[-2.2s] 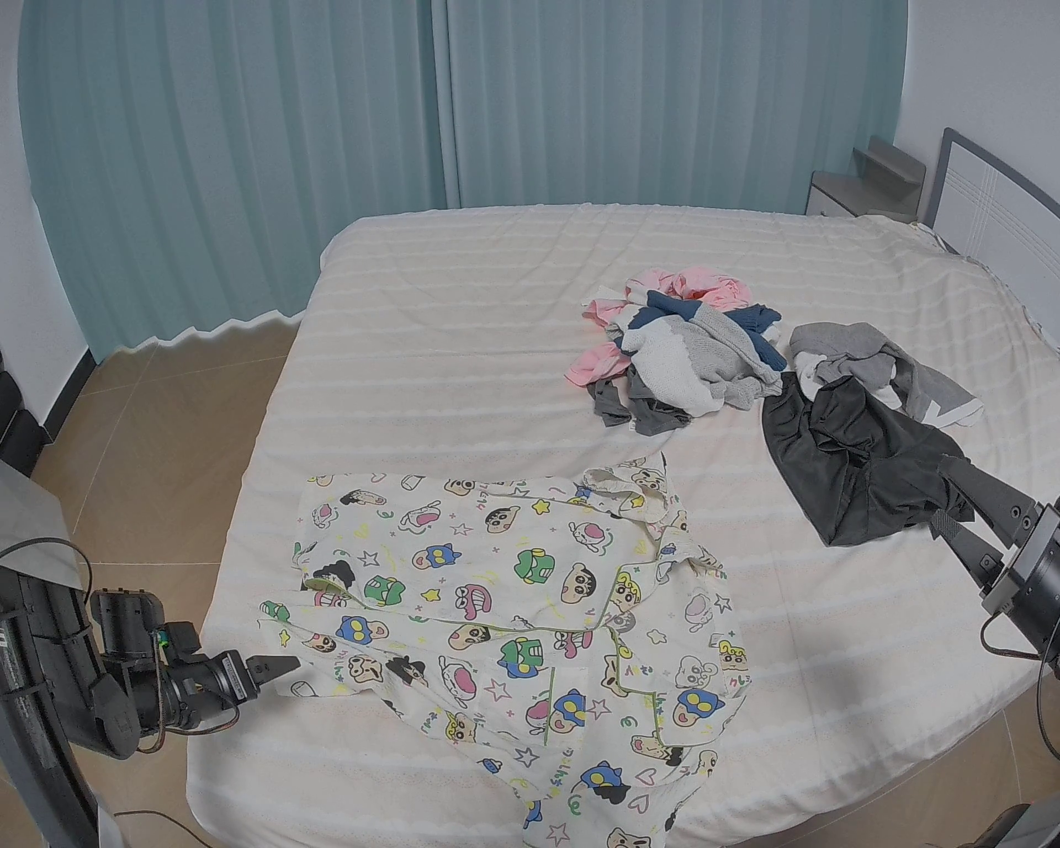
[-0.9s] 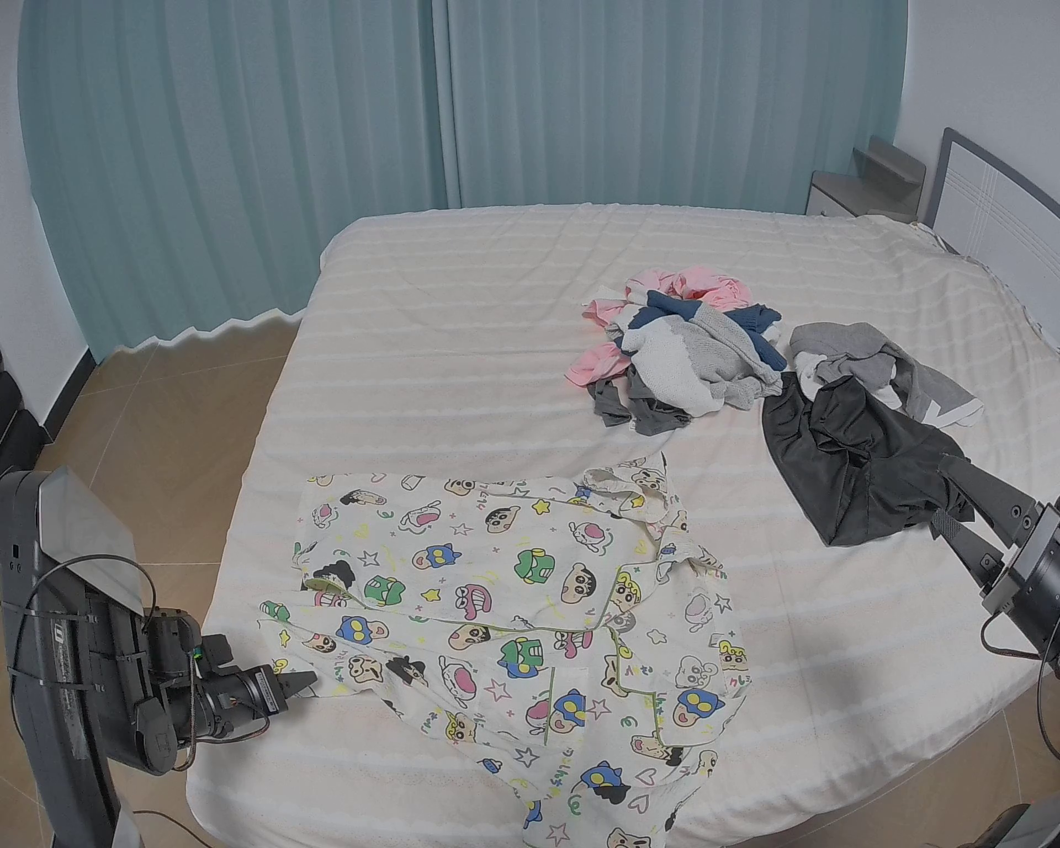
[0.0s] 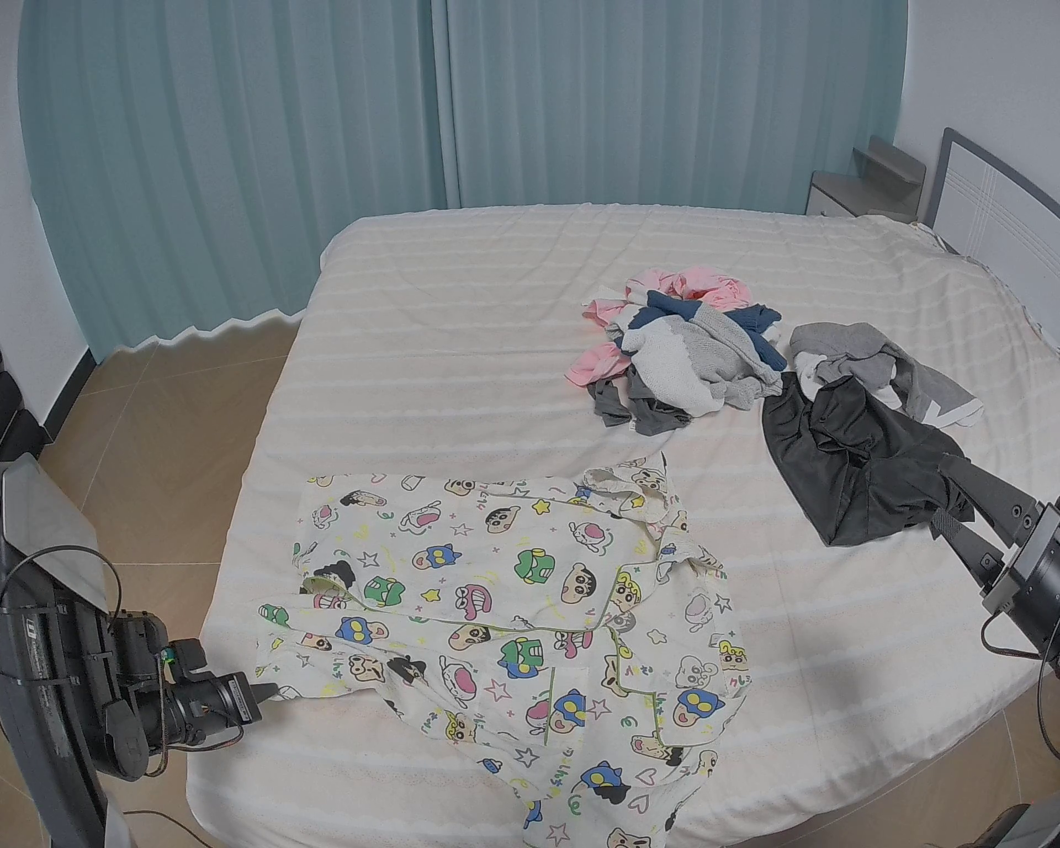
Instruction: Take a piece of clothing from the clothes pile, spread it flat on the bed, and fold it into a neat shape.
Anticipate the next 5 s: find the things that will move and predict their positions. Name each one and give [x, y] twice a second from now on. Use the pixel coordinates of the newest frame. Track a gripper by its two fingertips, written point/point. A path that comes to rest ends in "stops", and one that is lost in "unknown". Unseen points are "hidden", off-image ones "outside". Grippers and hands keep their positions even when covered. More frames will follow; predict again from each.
cartoon-print pajama shirt: [532, 623] [527, 625] [522, 629] [513, 634] [505, 641] [504, 643] [504, 644] [504, 644] [503, 653] [502, 667] [502, 682]
robot's left gripper: [270, 688]/[272, 688] [262, 708]/[264, 708] [247, 727]/[249, 728] [224, 741]/[227, 741] [209, 761]/[212, 762] [210, 777]/[212, 778] [197, 767]/[240, 778] [185, 737]/[205, 715] [153, 686]/[163, 646] stops
robot's right gripper: [954, 452]/[942, 505] [954, 452]/[943, 504] [954, 453]/[942, 506] [954, 453]/[943, 506] [955, 453]/[943, 505] [955, 453]/[943, 505] [949, 463]/[938, 514] [889, 457]/[892, 516] [767, 441]/[800, 504] [693, 468]/[734, 523] [644, 515]/[690, 565]

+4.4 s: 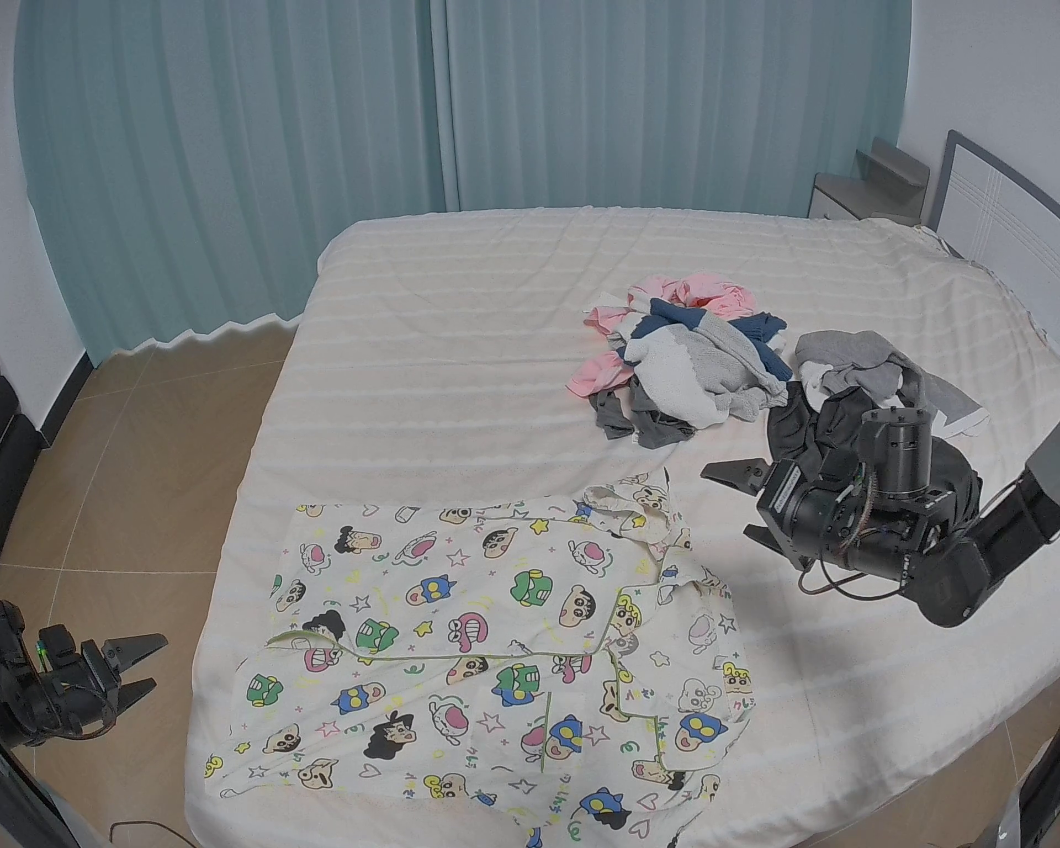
cartoon-print pajama shirt: [502, 664] [502, 679] [502, 693] stops
robot's right gripper: [705, 463]/[746, 519] [648, 508]/[695, 557] [636, 520]/[683, 569] [609, 497]/[656, 545] [614, 377]/[653, 430] [628, 457]/[675, 504] [579, 522]/[637, 564] [586, 522]/[642, 564] [579, 451]/[629, 496] [624, 392]/[668, 438] [666, 489]/[719, 529]

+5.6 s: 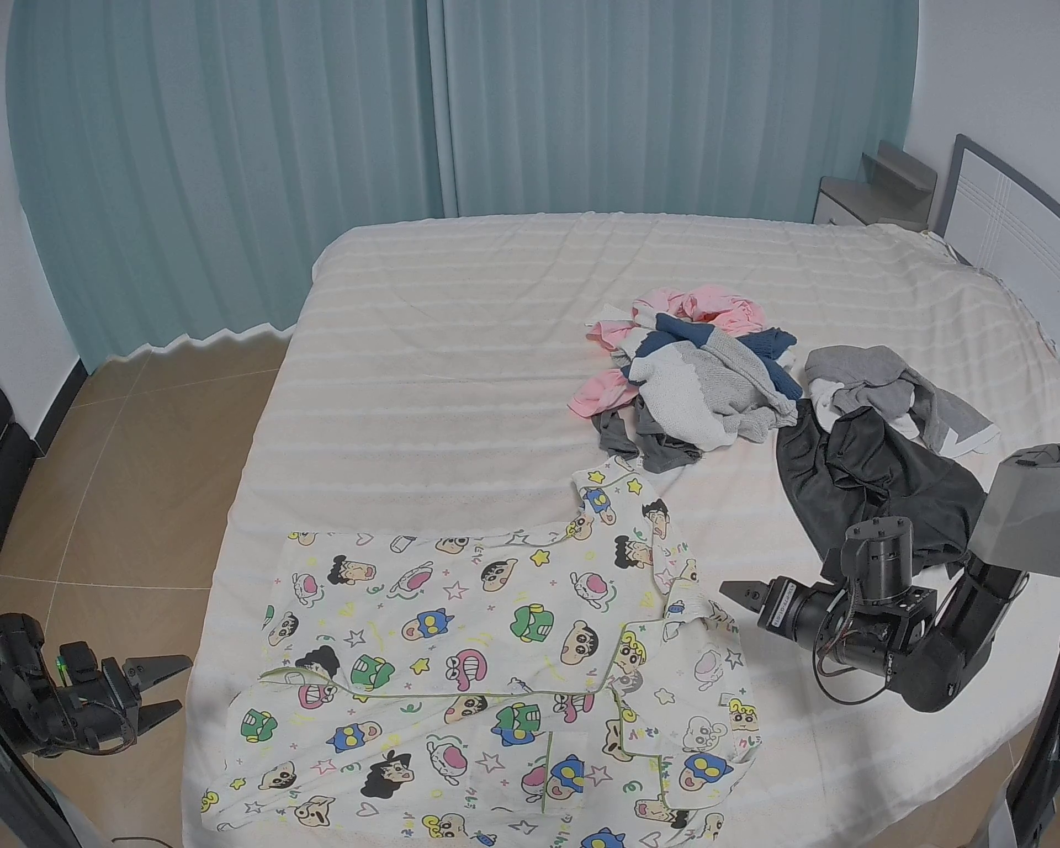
cartoon-print pajama shirt: [504, 691] [504, 691] [504, 691] [504, 691] [505, 689] [513, 682] [519, 678] [520, 659] [520, 635] [521, 611] [522, 586]
robot's left gripper: [176, 702]/[185, 663] [178, 700]/[187, 663] [181, 706]/[190, 668] [181, 707]/[190, 668] [181, 707]/[190, 668] [181, 707]/[190, 668] [181, 707]/[190, 668] [182, 709]/[193, 672] [186, 715]/[201, 687] [188, 718]/[201, 686] [183, 706]/[189, 664]
robot's right gripper: [724, 578]/[780, 605] [698, 592]/[756, 592] [689, 598]/[740, 598] [678, 595]/[727, 596] [706, 592]/[708, 592] [728, 575]/[731, 575] [740, 560]/[743, 560] [738, 565]/[784, 576] [715, 684]/[766, 678] [676, 748]/[733, 739] [640, 738]/[700, 735]

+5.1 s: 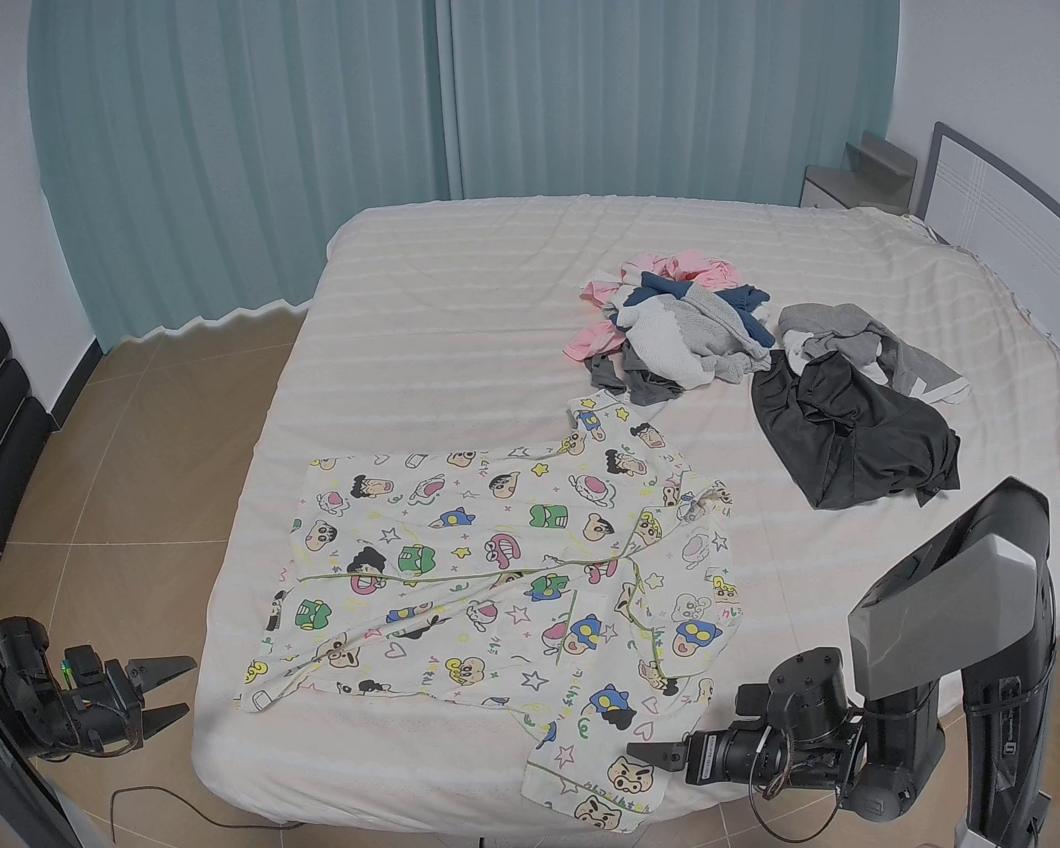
robot's left gripper: [183, 705]/[189, 664] [182, 703]/[188, 662] [182, 703]/[188, 662] [182, 703]/[188, 662] [182, 703]/[188, 664] [191, 718]/[207, 695] [195, 724]/[210, 700] stops
robot's right gripper: [631, 739]/[692, 735] [624, 736]/[686, 732] [616, 729]/[679, 726] [654, 731]/[658, 731] [693, 745]/[696, 745] [730, 733]/[733, 733] [708, 741]/[725, 739] [645, 742]/[710, 731] [641, 728]/[694, 720] [696, 750]/[699, 749] [711, 740]/[715, 739]

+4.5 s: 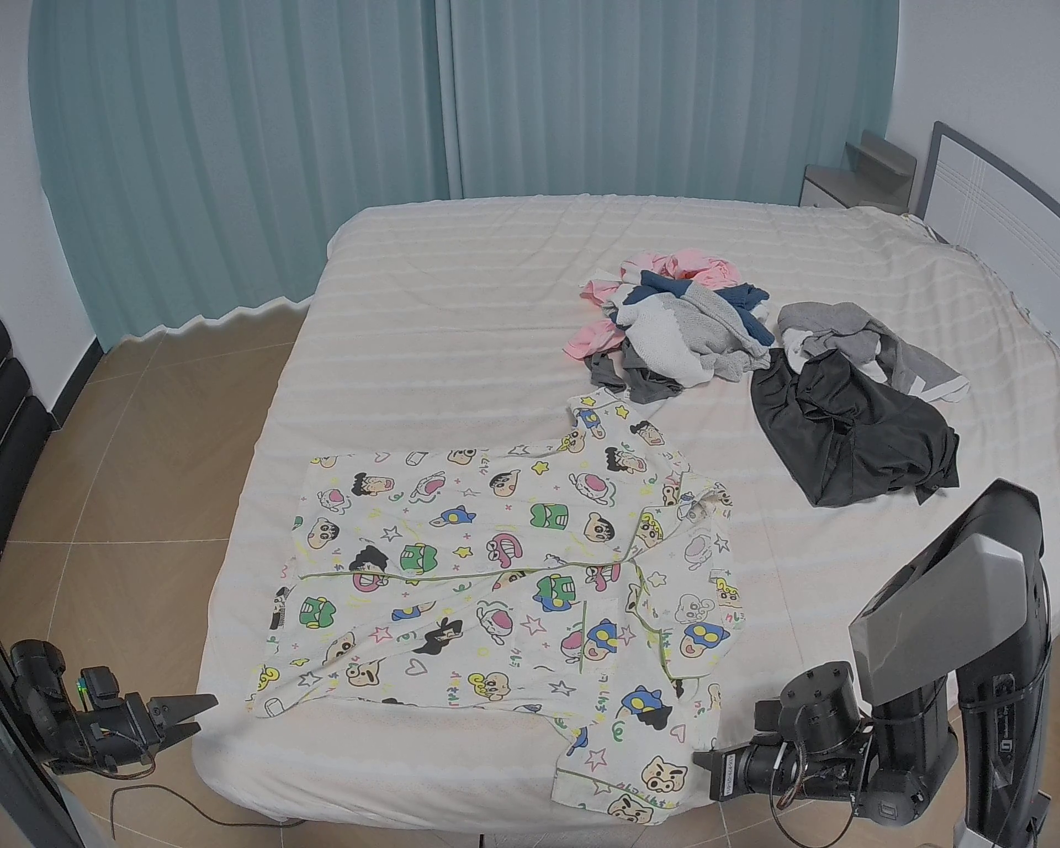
cartoon-print pajama shirt: [530, 586] [530, 586] [530, 587] [531, 587] [532, 588] [535, 590] [539, 591] [540, 583] [539, 543] [538, 529] [538, 528]
robot's left gripper: [196, 726]/[211, 702] [196, 726]/[211, 702] [196, 726]/[211, 702] [196, 727]/[211, 702] [196, 727]/[211, 702] [197, 728]/[212, 703] [208, 735]/[223, 711] [213, 738]/[228, 712] [237, 738]/[260, 695] [284, 672]/[314, 607] [295, 653]/[331, 593]
robot's right gripper: [696, 750]/[699, 749] [711, 740]/[715, 739] [650, 728]/[716, 721] [625, 706]/[688, 702] [680, 712]/[684, 712] [722, 720]/[726, 719] [703, 726]/[748, 722] [673, 744]/[741, 736] [669, 746]/[738, 737] [677, 731]/[744, 731] [679, 728]/[745, 729]

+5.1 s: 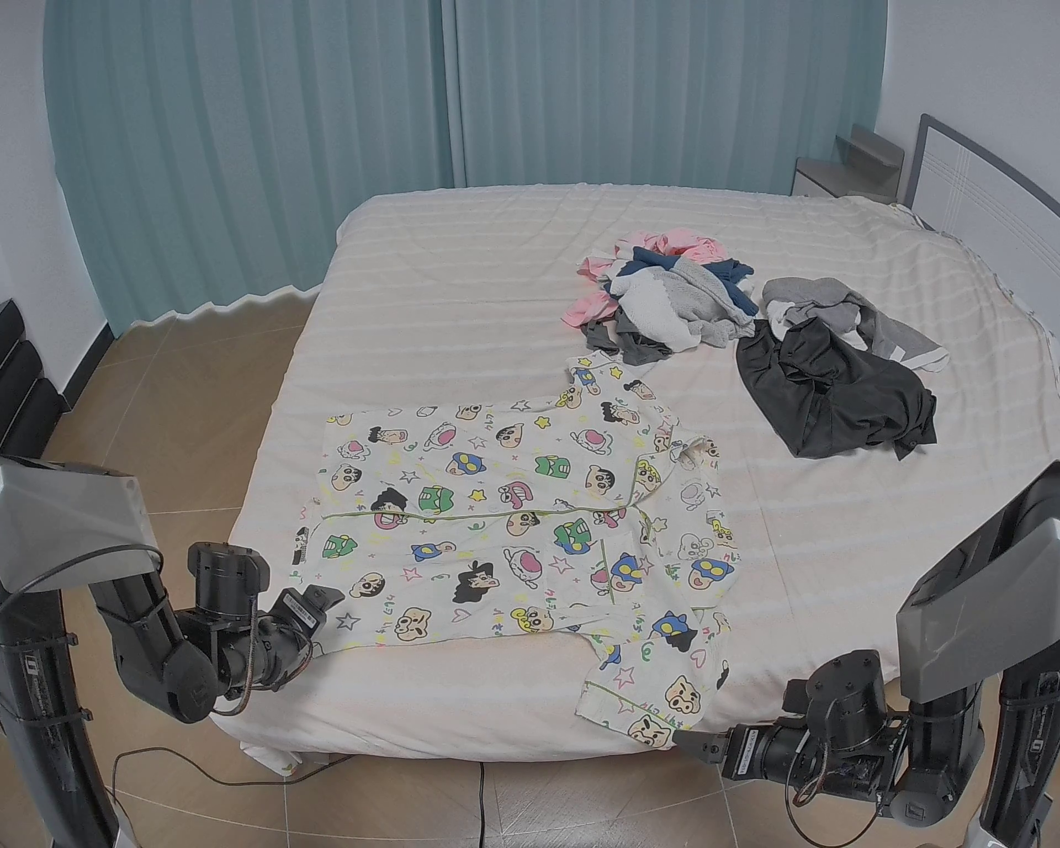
robot's left gripper: [300, 653]/[337, 595] [302, 672]/[341, 616] [301, 652]/[339, 596] [314, 628]/[322, 616] [308, 625]/[310, 622] [295, 622]/[297, 619] [290, 619]/[292, 616] [290, 617]/[291, 614] [289, 619]/[291, 616] [295, 628]/[296, 625] [290, 636]/[292, 633]
robot's right gripper: [679, 728]/[745, 729] [679, 728]/[745, 729] [678, 729]/[745, 730] [677, 732]/[743, 732] [669, 754]/[738, 747] [655, 722]/[724, 717] [639, 720]/[708, 715] [637, 706]/[699, 706] [673, 703]/[676, 703] [692, 715]/[696, 715] [702, 723]/[706, 723]

